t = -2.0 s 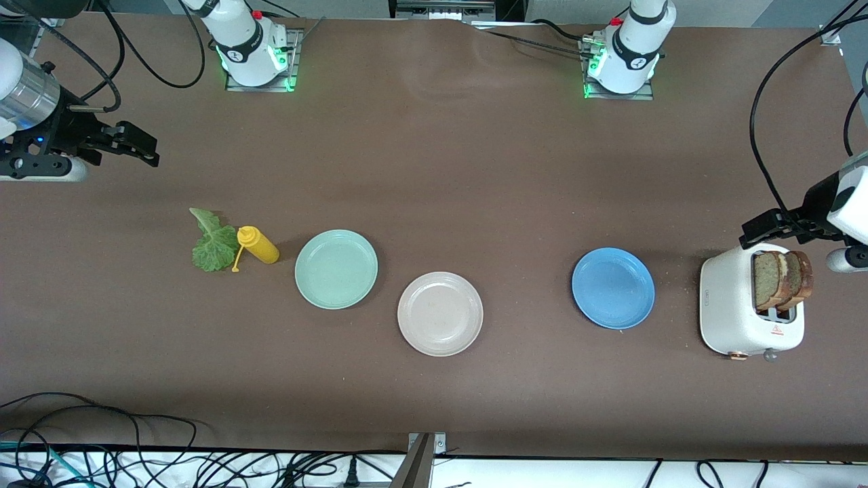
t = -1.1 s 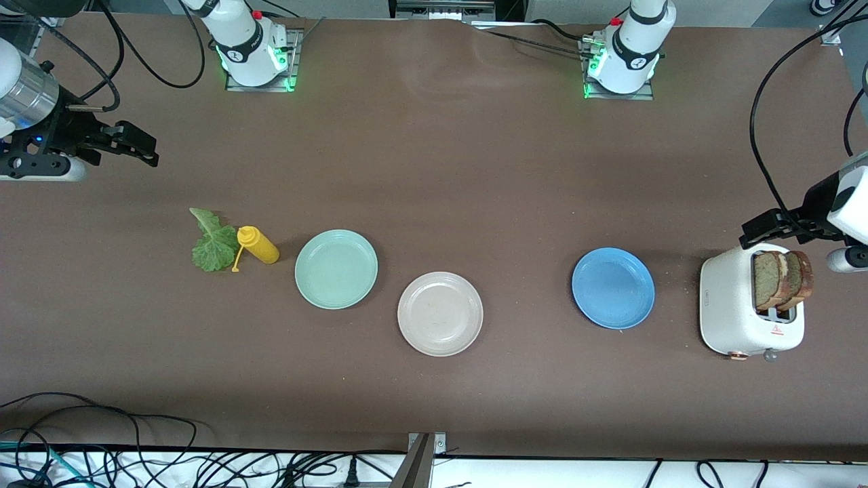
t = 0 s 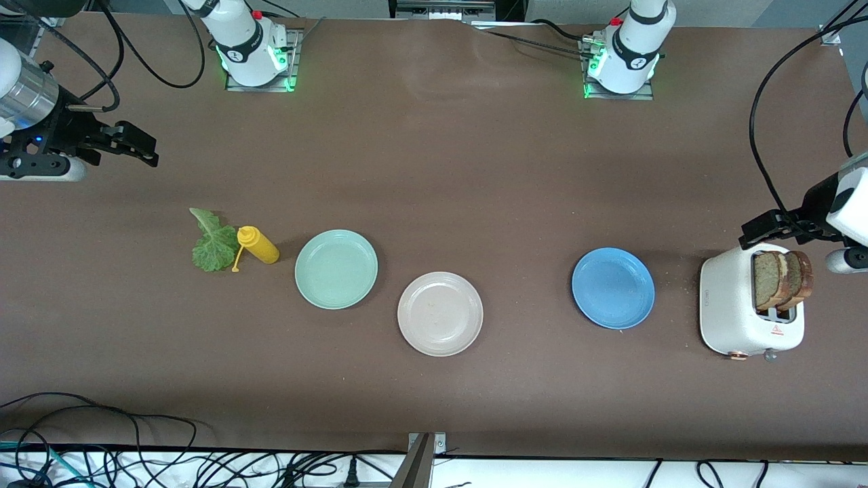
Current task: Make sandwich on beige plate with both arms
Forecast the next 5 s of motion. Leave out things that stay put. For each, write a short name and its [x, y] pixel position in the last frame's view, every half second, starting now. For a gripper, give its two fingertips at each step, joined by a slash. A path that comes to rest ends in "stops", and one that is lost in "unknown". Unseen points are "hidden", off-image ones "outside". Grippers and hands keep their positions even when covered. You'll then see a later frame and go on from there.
robot's left gripper: [743, 244]/[795, 239] [743, 244]/[795, 239] [747, 243]/[799, 238] [748, 243]/[800, 238] [748, 246]/[800, 240] [752, 247]/[804, 241] [755, 247]/[807, 241] [757, 247]/[808, 240] [759, 247]/[810, 240] [763, 248]/[814, 240] [740, 246]/[791, 242]

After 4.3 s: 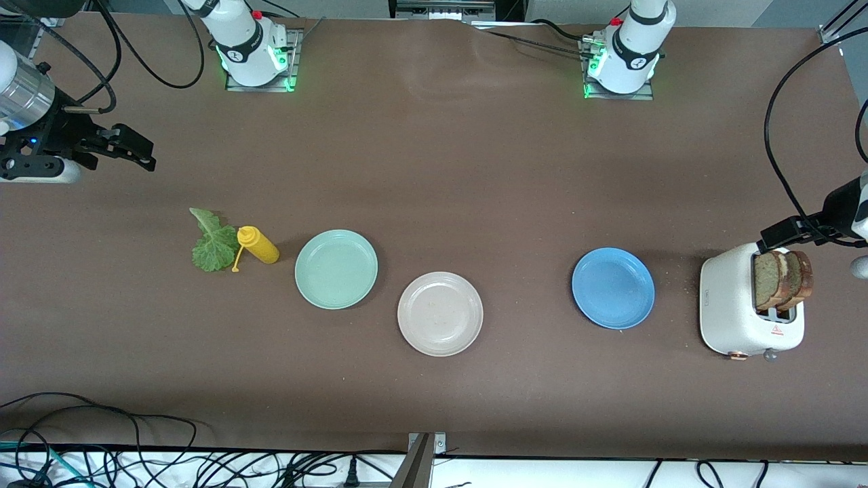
robot's left gripper: [762, 248]/[813, 240] [753, 247]/[804, 241] [741, 246]/[793, 242] [746, 253]/[797, 249] [751, 256]/[802, 252] [759, 257]/[811, 251] [769, 259]/[821, 258] stops

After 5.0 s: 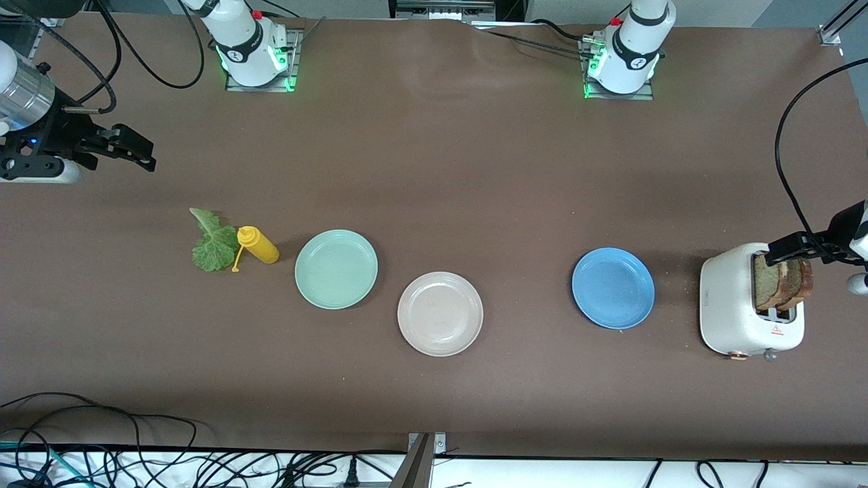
robot's left gripper: [769, 261]/[821, 258] [768, 256]/[821, 253] [737, 251]/[790, 252] [743, 252]/[795, 252] [764, 251]/[822, 253] [787, 247]/[844, 251] [753, 267]/[802, 272] [752, 272]/[800, 277] [751, 272]/[799, 277] [759, 271]/[780, 274] [782, 276]/[789, 276]

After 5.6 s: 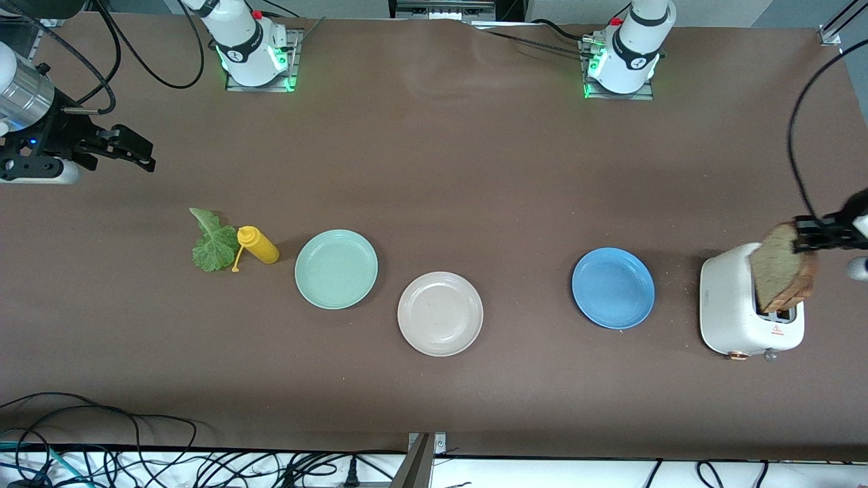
slice of brown bread: [777, 267] [585, 280] [466, 315] [430, 325] [427, 319] [426, 314] [431, 312] stops
robot's left gripper: [793, 247]/[798, 248] [574, 256]/[578, 255] [459, 310]/[462, 308] [434, 313]/[436, 311] [434, 309]/[436, 307] [431, 299]/[435, 297] [446, 305]/[468, 289] [528, 315]/[561, 300] [670, 309]/[716, 303] [731, 279]/[789, 284] [747, 277]/[803, 282]
robot's right gripper: [96, 166]/[150, 167] [96, 166]/[150, 167] [97, 167]/[150, 168] [97, 167]/[150, 168] [97, 167]/[150, 168] [97, 167]/[150, 168] [94, 173]/[147, 175] [94, 175]/[147, 177] [113, 198]/[162, 197] [130, 227]/[173, 218] [149, 234]/[187, 220]

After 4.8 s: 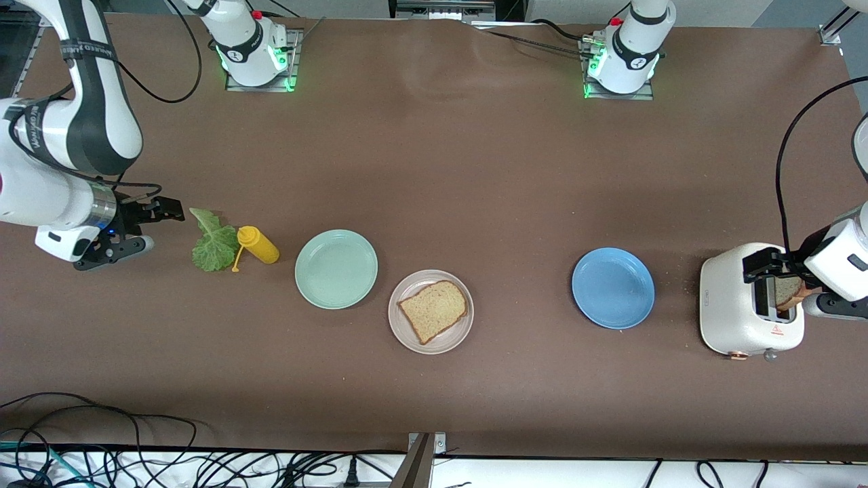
green lettuce leaf: [214, 243] [214, 243] [214, 243] [211, 248] [201, 254] [192, 257] [241, 262] [341, 277] [403, 288] [421, 290] [428, 291]
robot's left gripper: [747, 277]/[804, 283] [751, 277]/[808, 282] [761, 273]/[821, 278] [779, 271]/[839, 274] [795, 270]/[854, 272] [791, 270]/[849, 272] [789, 270]/[848, 272] [787, 269]/[845, 271] [783, 269]/[839, 271] stops
robot's right gripper: [139, 230]/[179, 217] [172, 234]/[205, 219] [192, 232]/[215, 217] [202, 229]/[206, 227] [187, 235]/[188, 234] [173, 230]/[175, 229] [246, 232]/[248, 232] [355, 257]/[357, 258] [432, 273]/[433, 274] [432, 280]/[443, 288] [425, 279]/[450, 297]

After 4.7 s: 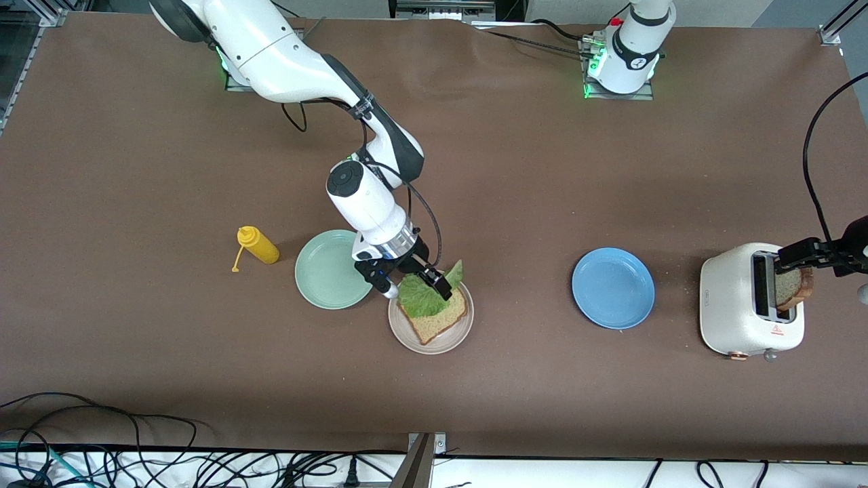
robot's right gripper: [430, 284]/[447, 297] [419, 274]/[447, 292] [372, 257]/[410, 267] [289, 235]/[333, 230] [201, 212]/[246, 196] [166, 218]/[199, 190] [178, 237]/[193, 202] [209, 251]/[214, 214] [235, 256]/[238, 219] [251, 255]/[253, 219] [265, 250]/[265, 230]

